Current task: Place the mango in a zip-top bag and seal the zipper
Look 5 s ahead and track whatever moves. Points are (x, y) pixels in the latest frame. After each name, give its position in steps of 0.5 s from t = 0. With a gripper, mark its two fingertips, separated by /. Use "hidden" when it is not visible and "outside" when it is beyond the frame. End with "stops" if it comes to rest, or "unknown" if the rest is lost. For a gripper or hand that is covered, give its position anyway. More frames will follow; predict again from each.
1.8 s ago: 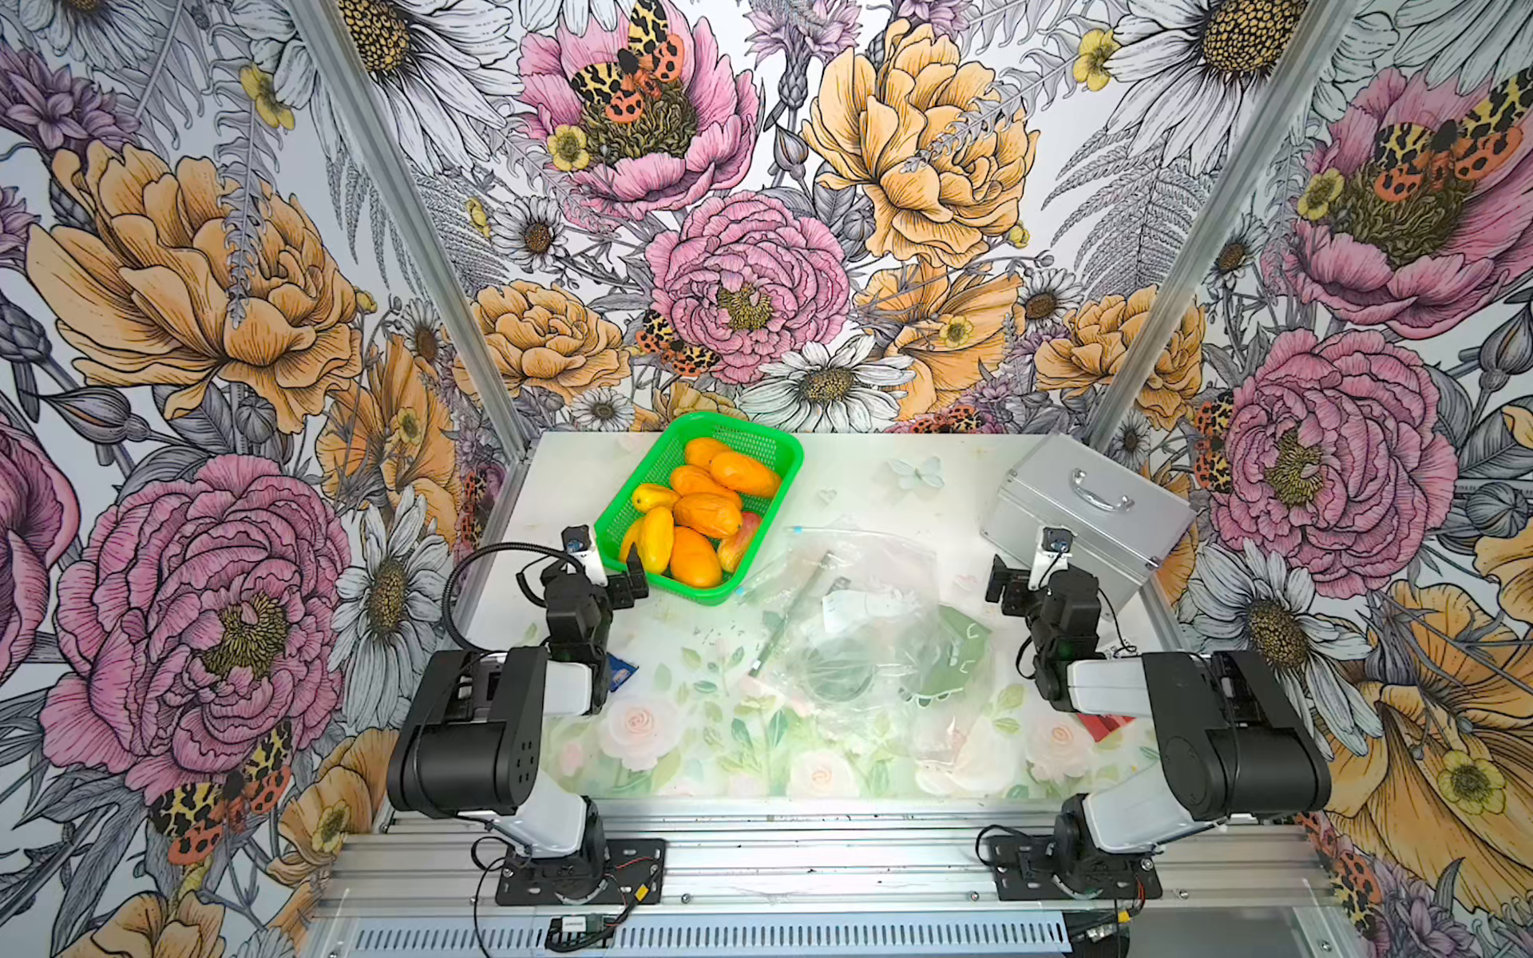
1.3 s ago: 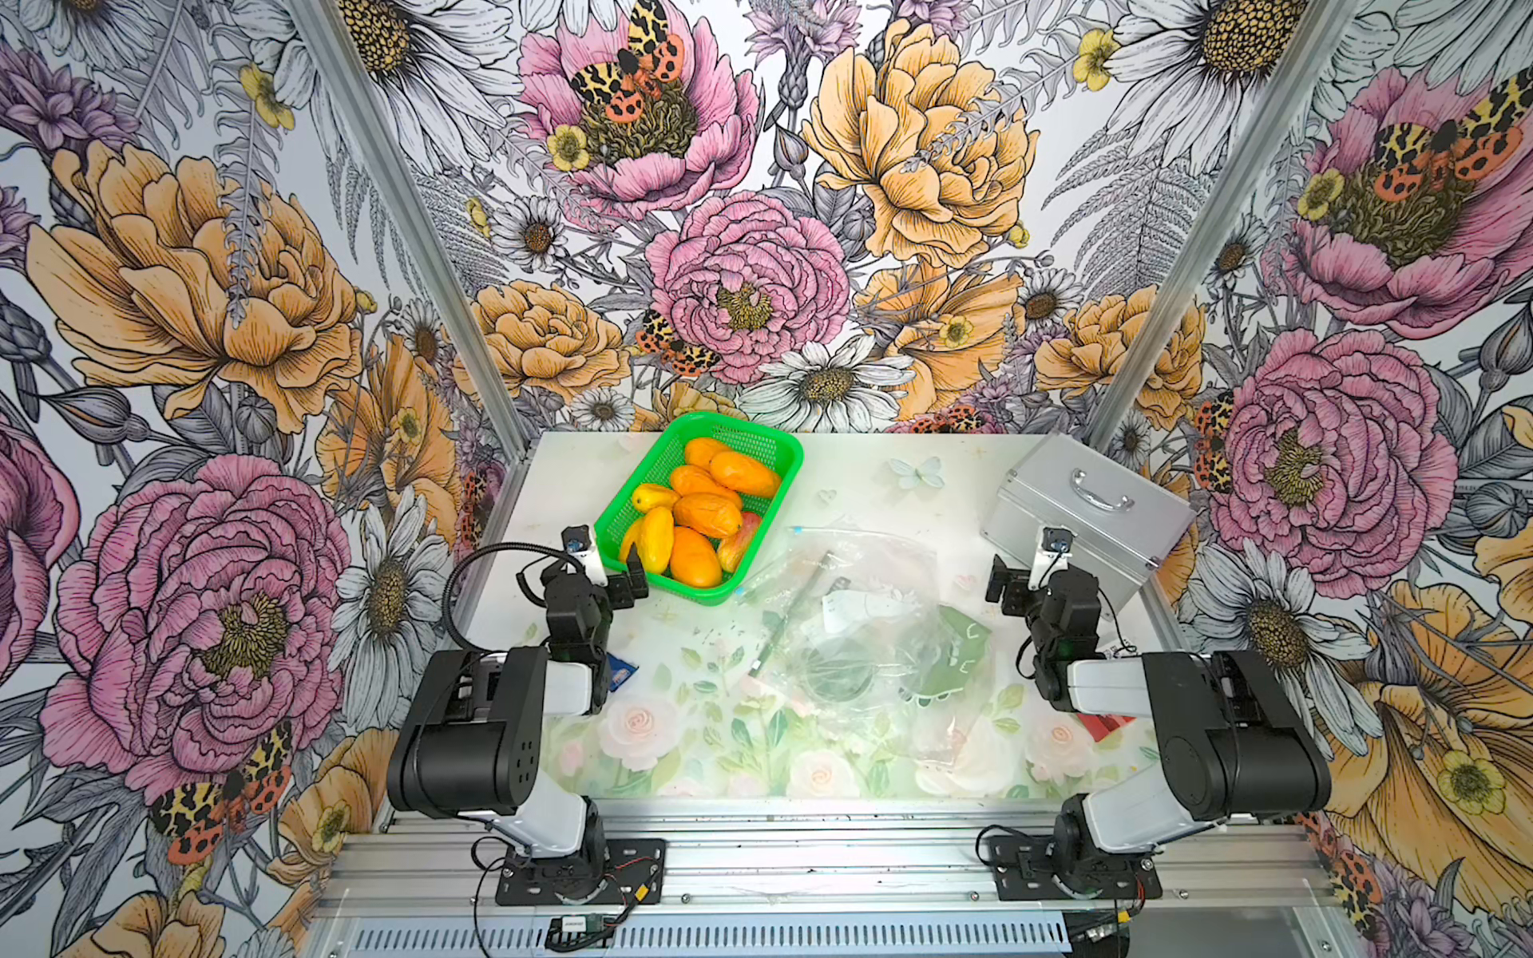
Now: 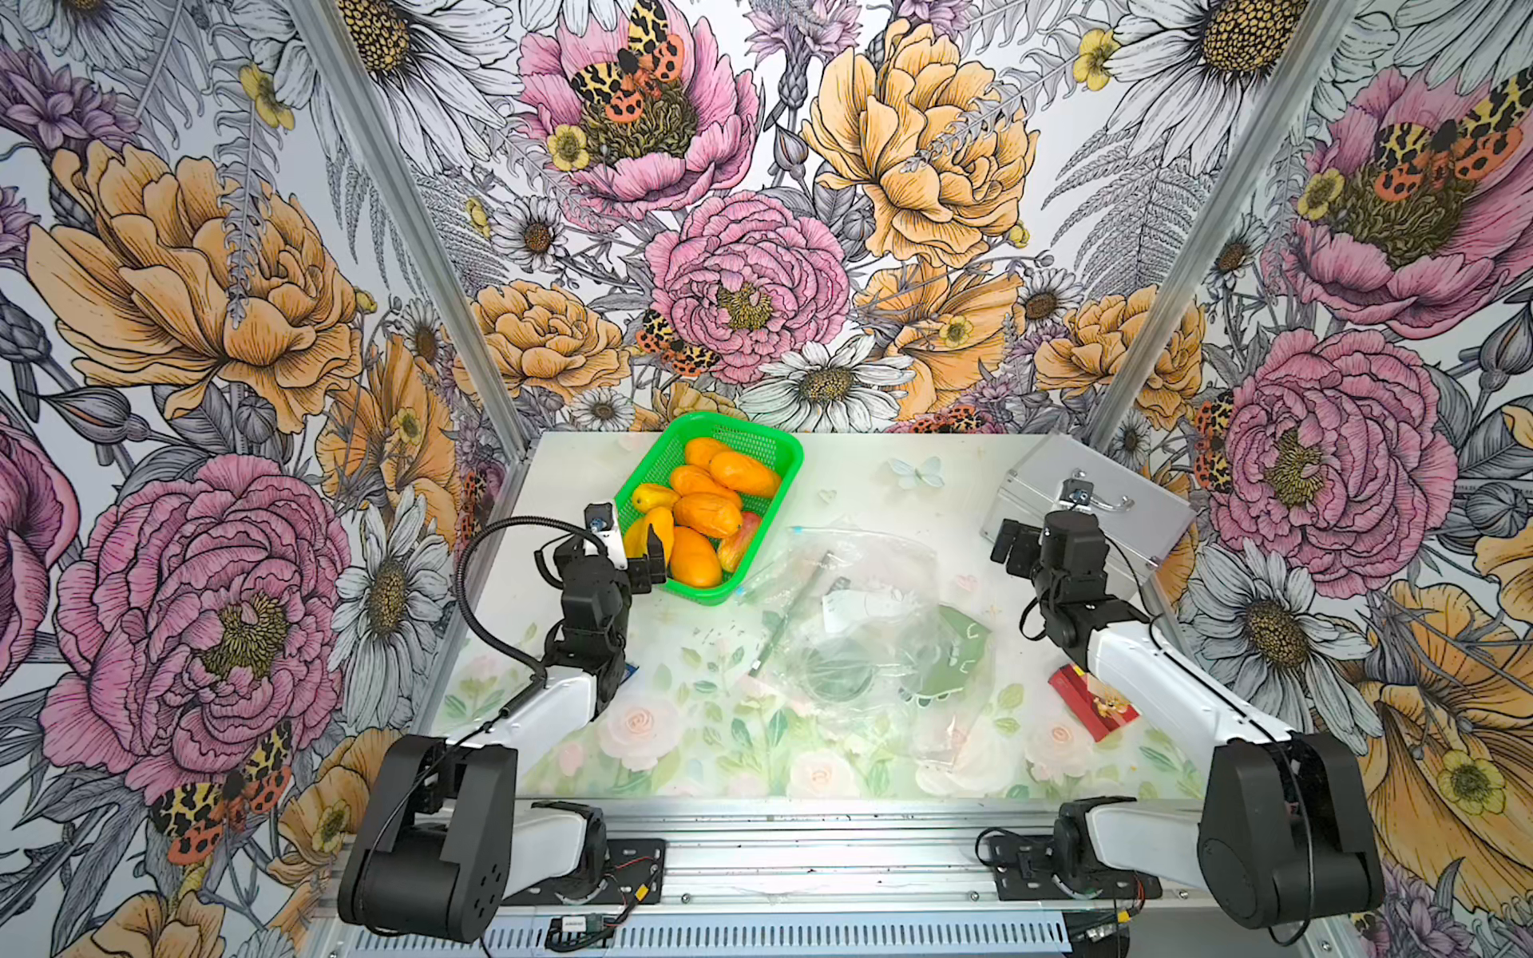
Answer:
clear zip-top bag with blue slider: (850, 618) (850, 618) (850, 618) (859, 610) (883, 599) stops
zip-top bags with green print: (872, 647) (872, 647) (872, 647) (885, 642) (920, 632) stops
robot's left gripper: (586, 531)/(651, 528) (581, 515)/(646, 498) (581, 531)/(642, 507) (591, 529)/(652, 506) (591, 530)/(652, 507) (589, 530)/(649, 506) (588, 531)/(646, 507) (591, 532)/(648, 507) (612, 528)/(668, 505) (677, 499)/(724, 475) (756, 481)/(786, 459)
robot's right gripper: (1007, 524)/(1070, 540) (869, 568)/(924, 571) (801, 650)/(831, 647) (853, 680)/(882, 680) (879, 629)/(919, 625) (809, 572)/(859, 558) (791, 581)/(836, 567) (814, 568)/(821, 566) (824, 553)/(826, 552) (835, 553)/(835, 552) (820, 550)/(821, 550)

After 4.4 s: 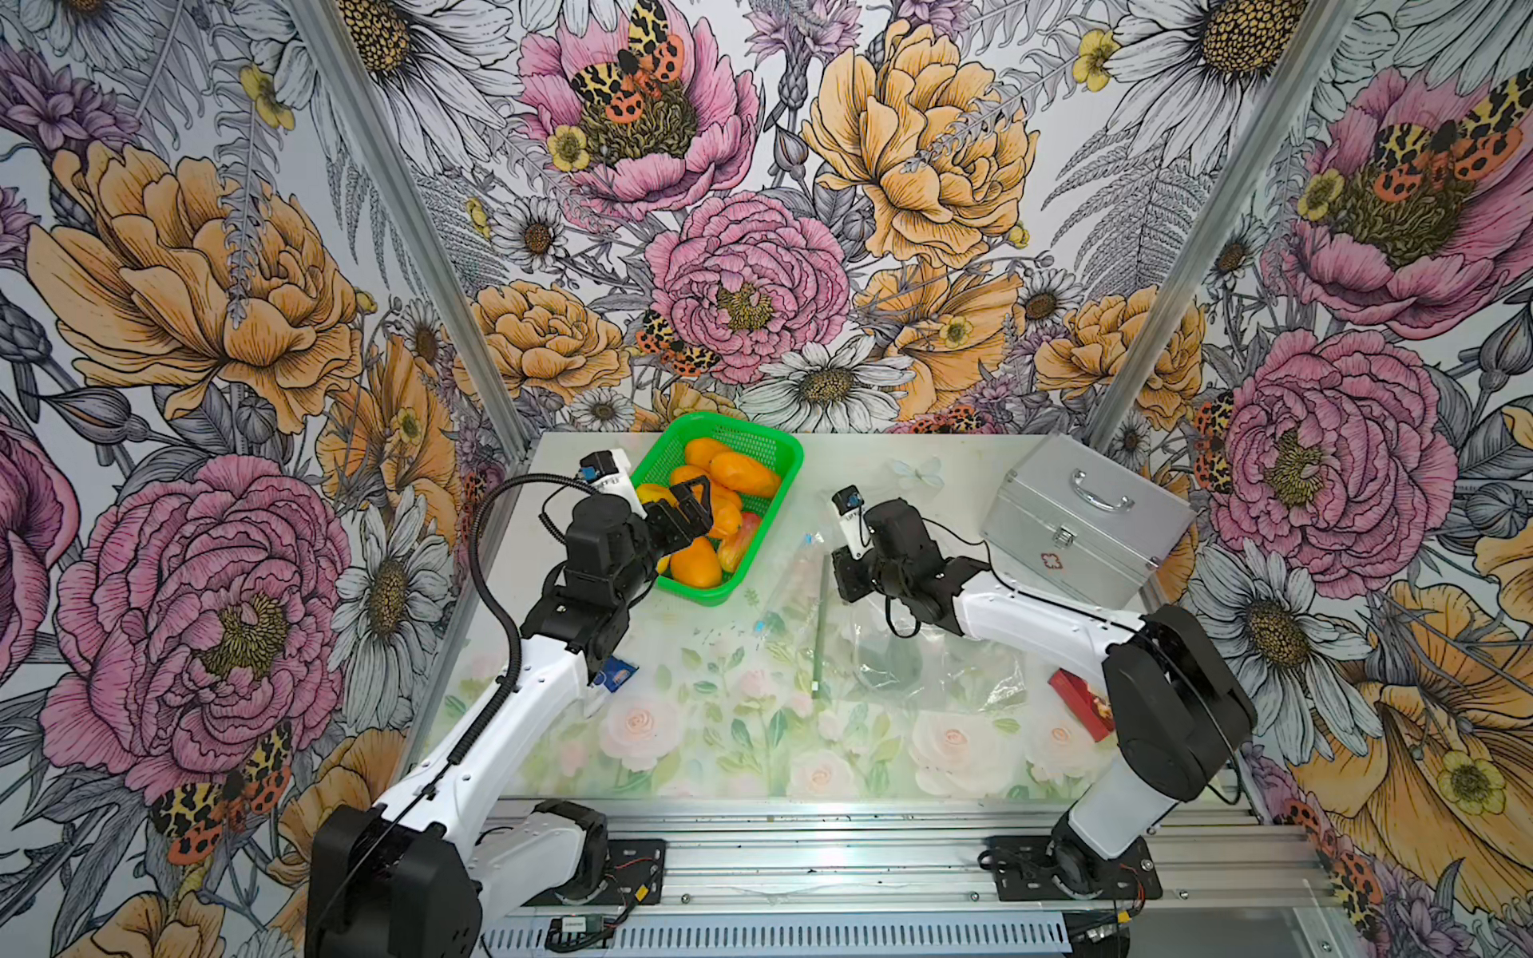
clear zip-top bag with blue slider: (889, 599) (887, 596) (886, 594) (884, 582) (882, 570) (883, 559) (886, 544) stops
robot's left gripper: (659, 504)/(708, 481) (745, 481)/(778, 458) (798, 493)/(819, 476) (816, 481)/(818, 479) (823, 468)/(824, 467) (823, 504)/(824, 504) (832, 508)/(833, 508) stops
robot's right gripper: (834, 556)/(834, 556) (822, 549)/(822, 548) (818, 554)/(818, 553) (816, 538)/(816, 538) (823, 518)/(844, 497) (857, 485)/(898, 481) (854, 486)/(886, 492) (849, 487)/(880, 493) (845, 479)/(876, 485) (839, 487)/(869, 493) (838, 489)/(855, 492)

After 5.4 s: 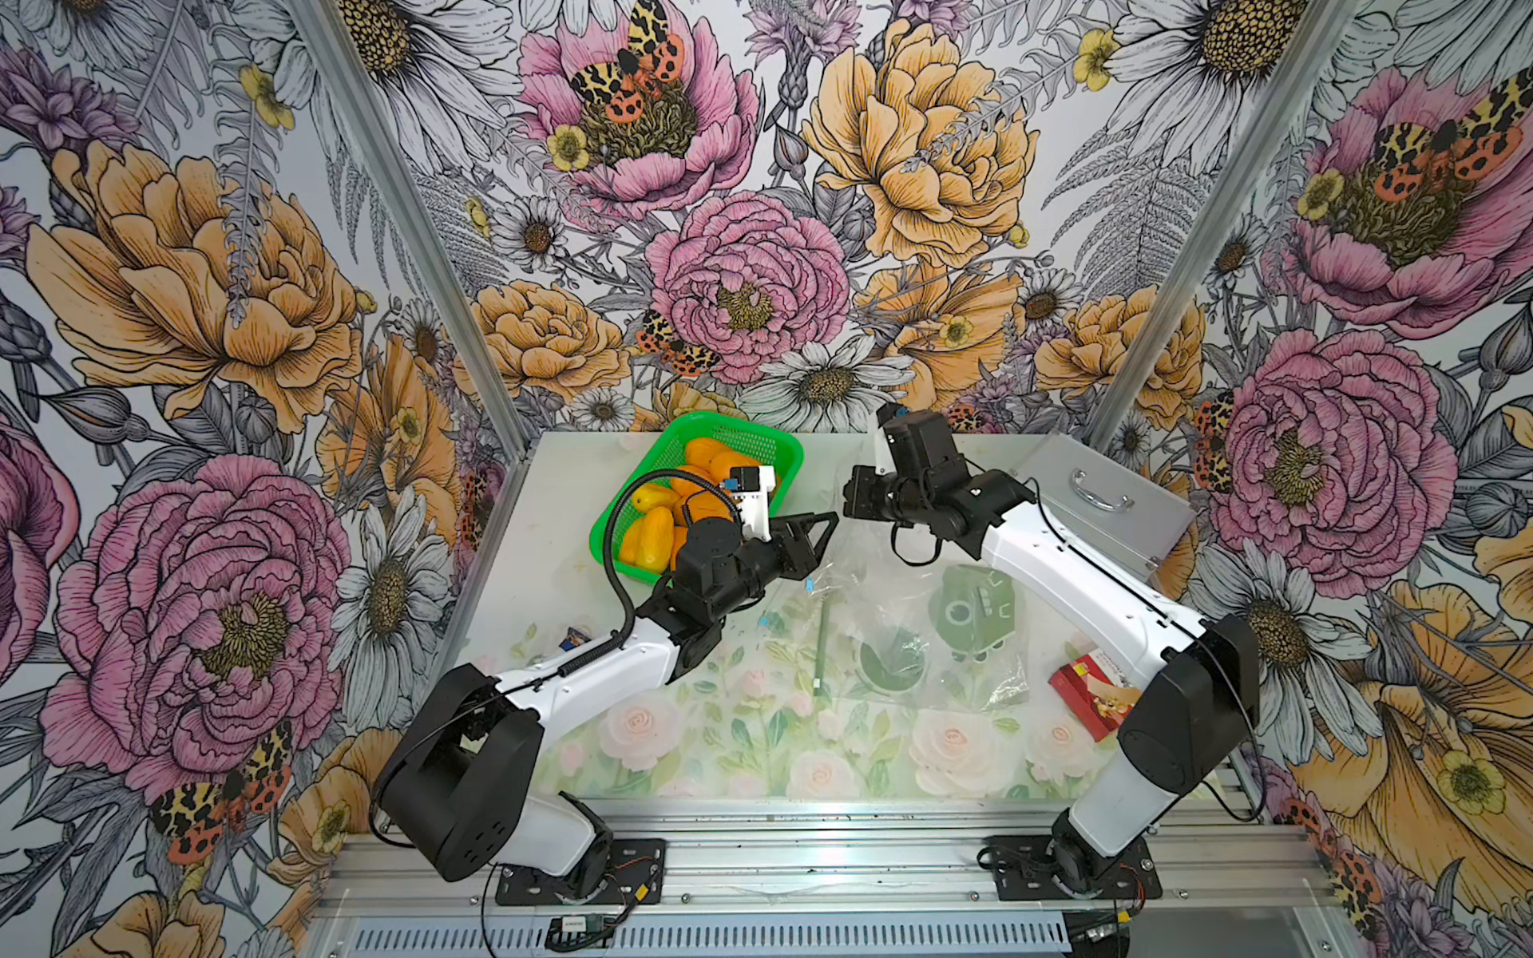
clear zip-top bag with blue slider: (881, 546) (892, 538) (905, 528) (918, 516) (893, 531) (889, 528) (889, 527) (891, 539) (898, 570) stops
robot's left gripper: (814, 516)/(836, 517) (828, 493)/(852, 493) (855, 484)/(867, 485) (843, 459)/(844, 459) (796, 494)/(801, 493) (784, 493)/(831, 489) (775, 486)/(826, 478) (794, 513)/(845, 507) (822, 524)/(828, 523) (833, 515)/(834, 515) (821, 513)/(822, 512)
robot's right gripper: (845, 490)/(846, 490) (863, 470)/(864, 470) (883, 466)/(883, 466) (940, 440)/(940, 440) (873, 498)/(874, 498) (850, 480)/(850, 480) (849, 482)/(849, 482) (850, 482)/(850, 481) (859, 502)/(861, 502) (842, 520)/(883, 518) (849, 537)/(890, 538)

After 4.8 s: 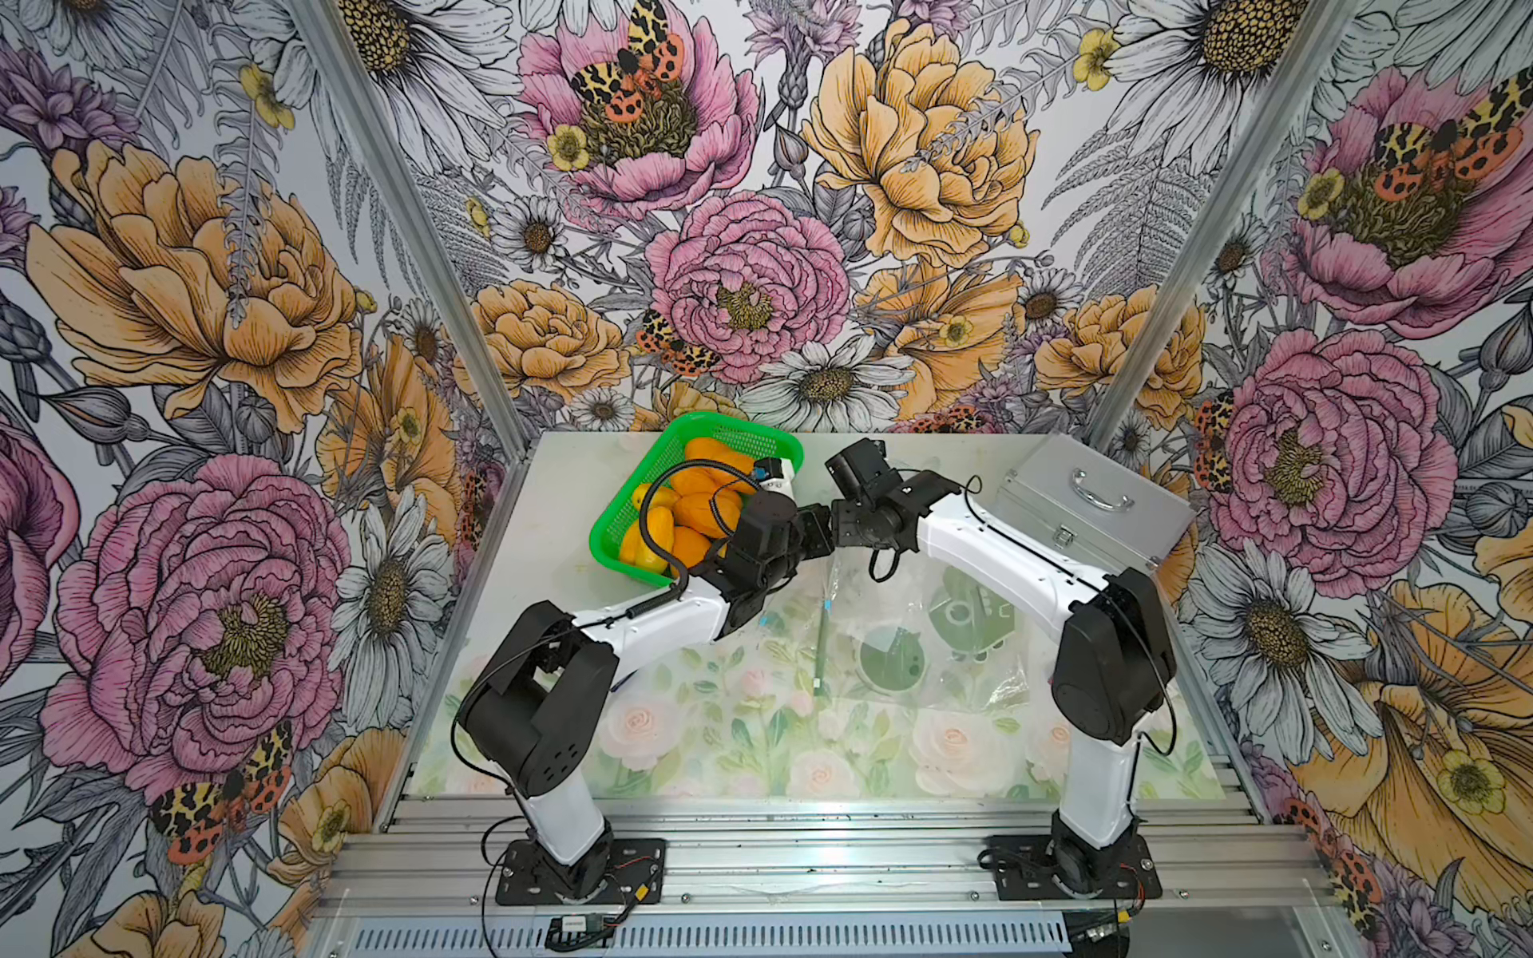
clear zip-top bag with blue slider: (901, 587) (893, 564) (885, 545) (877, 542) stops
yellow-orange mango: (656, 539) (656, 539) (656, 539) (656, 539) hidden (656, 539) (656, 539) (658, 540) (687, 532) (734, 519) (772, 514)
robot's left gripper: (828, 511)/(829, 511) (801, 510)/(802, 510) (798, 505)/(799, 505) (792, 502)/(811, 492) (687, 508)/(725, 489) (629, 535)/(680, 520) (635, 543)/(686, 536) (650, 531)/(673, 529) (639, 488)/(667, 482) (741, 481)/(765, 481) (803, 468)/(824, 475)
robot's right gripper: (843, 526)/(888, 526) (868, 556)/(883, 556) (892, 507)/(893, 507) (906, 529)/(906, 529) (883, 523)/(883, 523) (870, 523)/(870, 523) (865, 523)/(866, 523) (862, 525)/(862, 525) (857, 527)/(858, 527) (854, 526)/(854, 526) (847, 515)/(847, 515)

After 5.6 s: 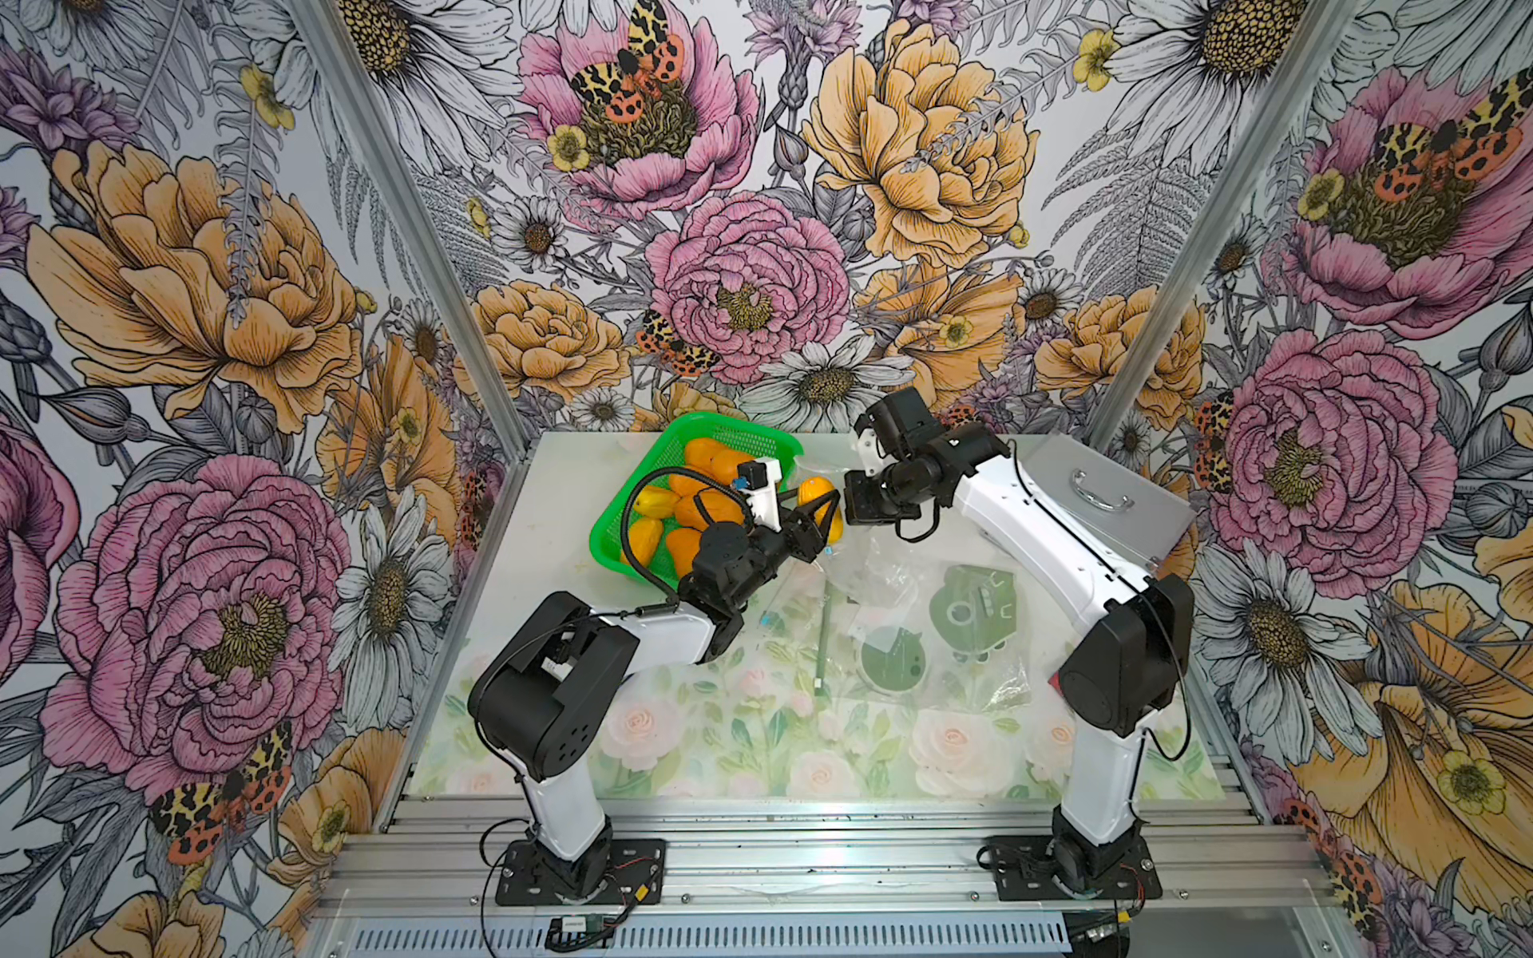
yellow-orange mango: (819, 508) (848, 533) (877, 558) stops
yellow-orange mango: (656, 498) (656, 498) (656, 498) hidden hidden hidden hidden hidden (656, 496) (713, 499) (770, 502)
robot's left gripper: (816, 488)/(839, 495) (804, 490)/(851, 503) (754, 471)/(811, 475) (665, 487)/(719, 469) (642, 500)/(691, 472) (635, 517)/(675, 484) (632, 513)/(664, 482) (642, 504)/(657, 488) (640, 490)/(656, 475) (707, 472)/(725, 462) (781, 489)/(801, 485)

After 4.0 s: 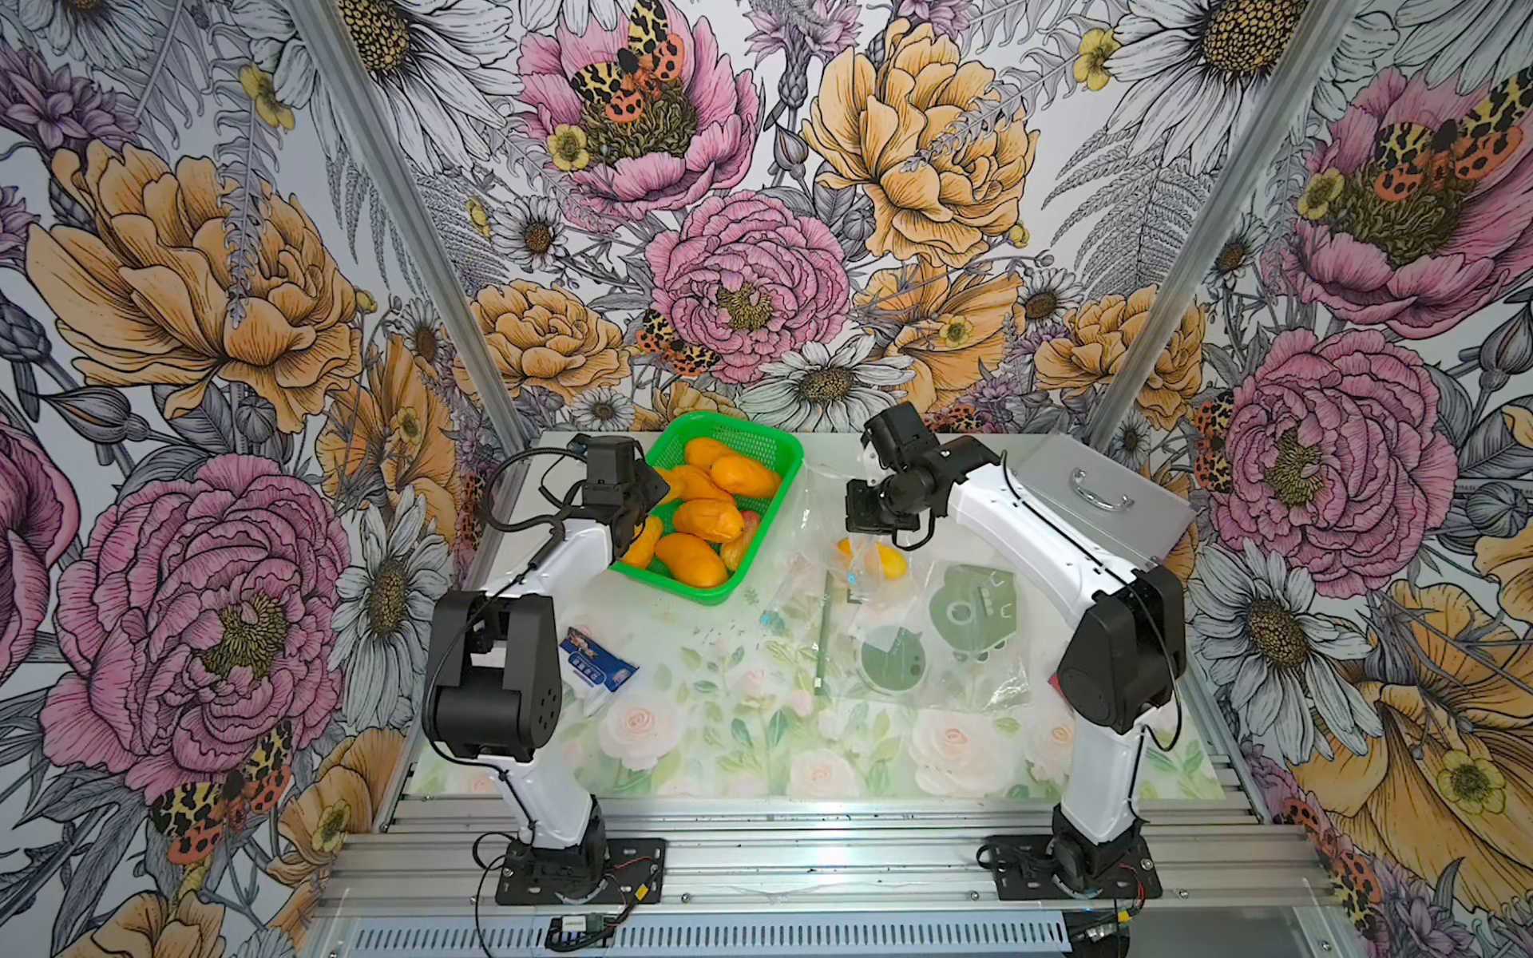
yellow-orange mango: (656, 496) (713, 499) (770, 502) (826, 505) (830, 516) (834, 526) stops
robot's left gripper: (640, 490)/(656, 475) (707, 472)/(725, 462) (781, 489)/(800, 485) (801, 503)/(821, 499) (815, 503)/(844, 499) (794, 490)/(838, 483) (697, 490)/(752, 471) (693, 503)/(747, 485) (692, 529)/(746, 516) (689, 531)/(736, 522) (680, 533)/(734, 524)

